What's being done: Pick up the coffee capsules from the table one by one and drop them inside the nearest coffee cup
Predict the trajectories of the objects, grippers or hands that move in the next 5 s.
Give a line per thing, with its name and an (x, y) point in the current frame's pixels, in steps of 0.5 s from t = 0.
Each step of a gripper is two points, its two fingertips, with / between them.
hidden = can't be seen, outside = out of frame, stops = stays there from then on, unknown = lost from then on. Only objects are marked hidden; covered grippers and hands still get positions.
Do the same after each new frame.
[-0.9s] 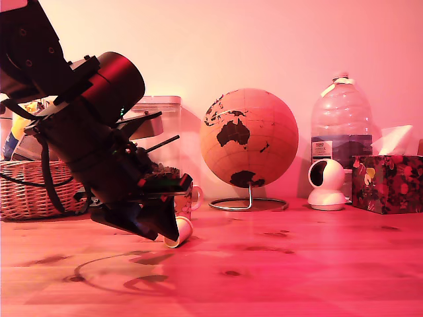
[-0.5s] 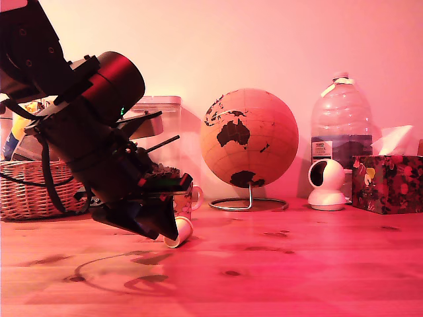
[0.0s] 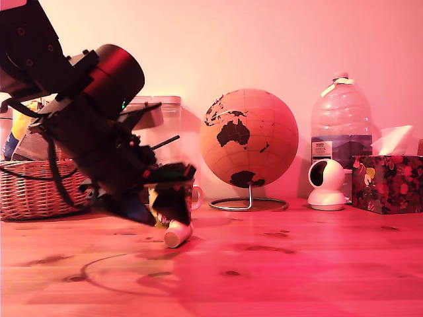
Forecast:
white coffee capsule: (178, 232) (178, 232) (176, 232) (174, 232) (172, 232) (159, 206) (147, 181) (134, 156) (142, 146) (150, 135) (157, 125)
gripper: (155, 226)/(184, 225) (163, 208)/(197, 204) (164, 236)/(199, 232) (159, 233)/(193, 229) (164, 239)/(178, 238) (162, 240)/(176, 238) (156, 182)/(170, 179) (129, 163)/(142, 160) (136, 138)/(149, 135) (139, 114)/(151, 110) (153, 133)/(164, 130)

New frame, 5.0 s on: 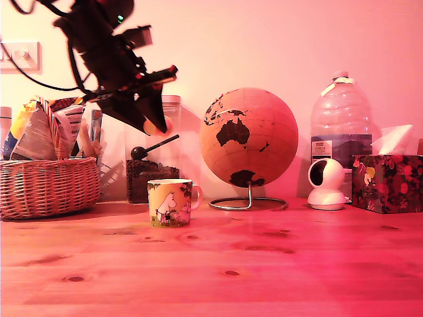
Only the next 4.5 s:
white coffee capsule: (157, 125) (163, 155) (166, 166) (165, 171) hidden hidden hidden hidden hidden hidden
gripper: (153, 133)/(164, 130) (159, 160)/(170, 159) (160, 172)/(171, 170) (159, 177)/(169, 175) (157, 173)/(174, 171) (152, 174)/(173, 172) (156, 99)/(157, 99) (131, 119)/(131, 119) (77, 123)/(77, 123) (17, 109)/(17, 109)

